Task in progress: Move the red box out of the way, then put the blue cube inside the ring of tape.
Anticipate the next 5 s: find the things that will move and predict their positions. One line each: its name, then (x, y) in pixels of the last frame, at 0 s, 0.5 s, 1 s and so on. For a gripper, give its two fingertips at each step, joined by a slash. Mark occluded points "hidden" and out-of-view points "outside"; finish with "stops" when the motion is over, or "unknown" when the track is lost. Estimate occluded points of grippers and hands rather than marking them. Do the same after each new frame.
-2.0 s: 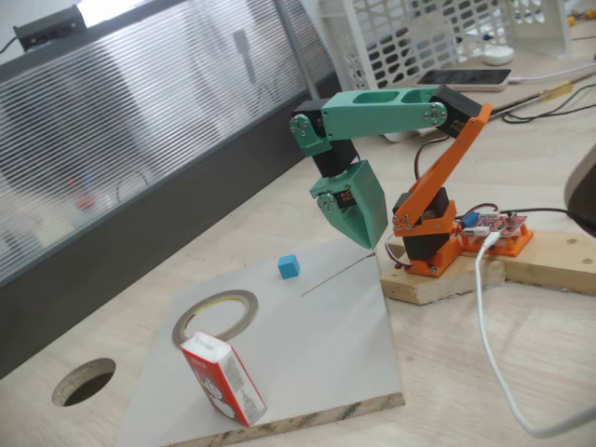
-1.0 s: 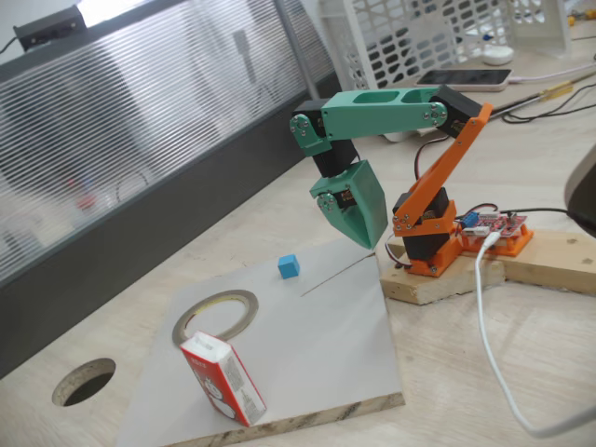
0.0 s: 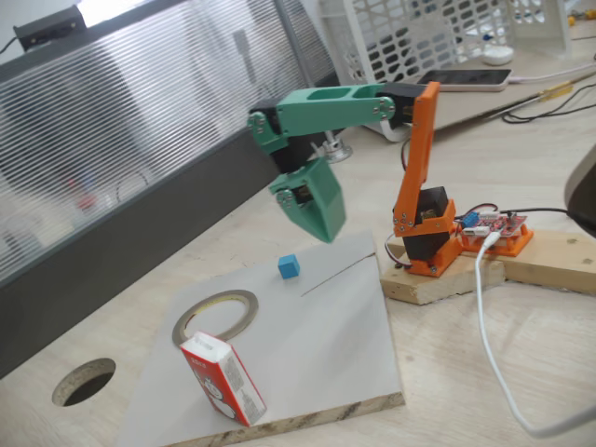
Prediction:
red box: (223, 379) (223, 379) (223, 379) (223, 379) (223, 379) (222, 380) (215, 386) (201, 413) (196, 440) stops
green gripper: (328, 243)/(332, 242) (311, 271)/(315, 270) (313, 310)/(316, 309) (291, 337)/(295, 336) (277, 355)/(280, 354) (273, 362)/(276, 360) (255, 374)/(259, 372) (196, 400)/(199, 399) (156, 413)/(160, 412) (182, 395)/(186, 394) (211, 361)/(214, 361)

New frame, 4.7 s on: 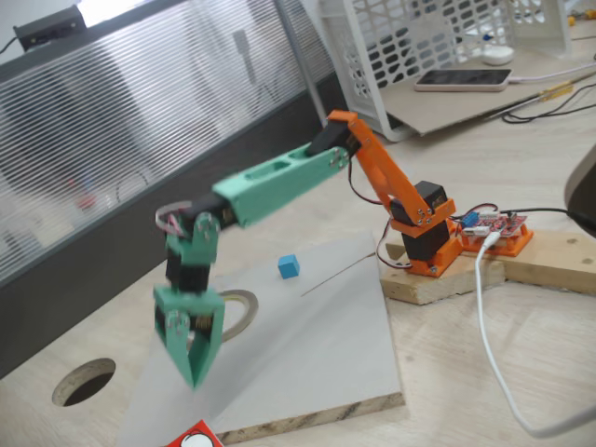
green gripper: (193, 388)/(197, 387) (222, 343)/(226, 343) (252, 299)/(256, 299) (266, 258)/(270, 258) (274, 246)/(277, 245) (281, 263)/(285, 263) (277, 259)/(281, 259) (269, 253)/(272, 253) (264, 252)/(267, 252) (263, 252)/(265, 252) (256, 251)/(265, 252)

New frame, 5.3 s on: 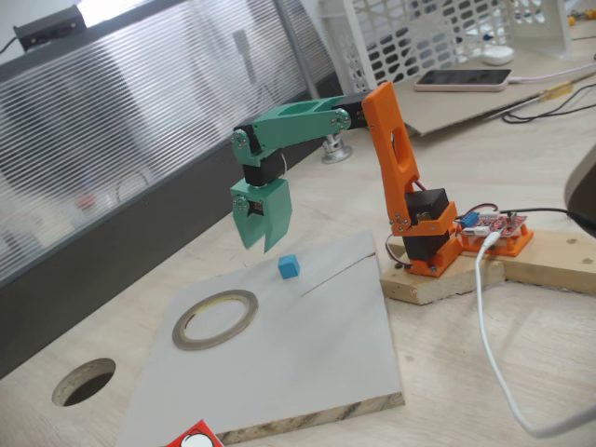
blue cube: (289, 266) (289, 266) (289, 266) (289, 266) (289, 266) (291, 266) (291, 266) (287, 266) (278, 266) stops
green gripper: (247, 250)/(265, 252) (240, 243)/(285, 254) (243, 250)/(286, 259) (246, 256)/(288, 263) (250, 263)/(290, 267) (268, 270)/(291, 268) (269, 270)/(291, 268) (266, 274)/(287, 273) (259, 277)/(280, 277) (253, 273)/(274, 271) (253, 273)/(273, 271)

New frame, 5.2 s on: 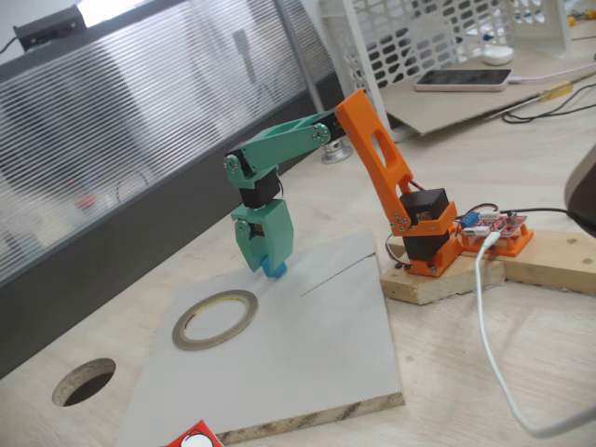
blue cube: (274, 266) (278, 266) (264, 241) (259, 256) (253, 271) (248, 281) (243, 290) (238, 298) (231, 303) (222, 303) (216, 301)
green gripper: (253, 273)/(273, 271) (261, 273)/(277, 274) (246, 247)/(264, 249) (242, 264)/(261, 264) (238, 279)/(260, 280) (233, 289)/(254, 289) (228, 299)/(249, 298) (222, 308)/(243, 305) (215, 313)/(236, 309) (206, 313)/(227, 309) (199, 310)/(221, 308)

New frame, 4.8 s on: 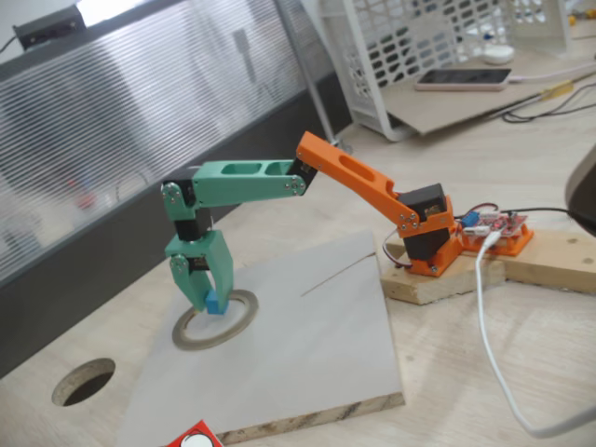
blue cube: (217, 302) (214, 300) (213, 300) (212, 301) (207, 304) (202, 308) (198, 311) stops
green gripper: (200, 311)/(222, 308) (198, 310)/(220, 307) (197, 309)/(219, 306) (196, 309)/(219, 306) (192, 309)/(221, 306) (187, 309)/(223, 305) (184, 306)/(225, 303) (187, 297)/(228, 295) (191, 287)/(233, 284) (208, 279)/(238, 276) (226, 267)/(237, 266)

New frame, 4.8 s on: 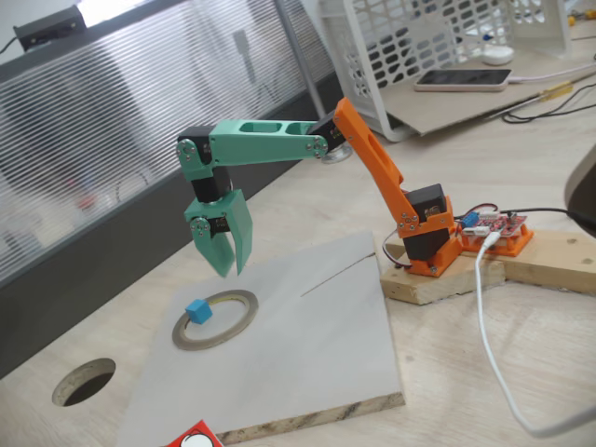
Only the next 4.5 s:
green gripper: (224, 277)/(238, 276) (229, 251)/(235, 251) (267, 248)/(270, 248) (310, 255)/(314, 255) (336, 261)/(340, 260) (343, 261)/(347, 261) (350, 262)/(354, 262) (360, 266)/(364, 266) stops

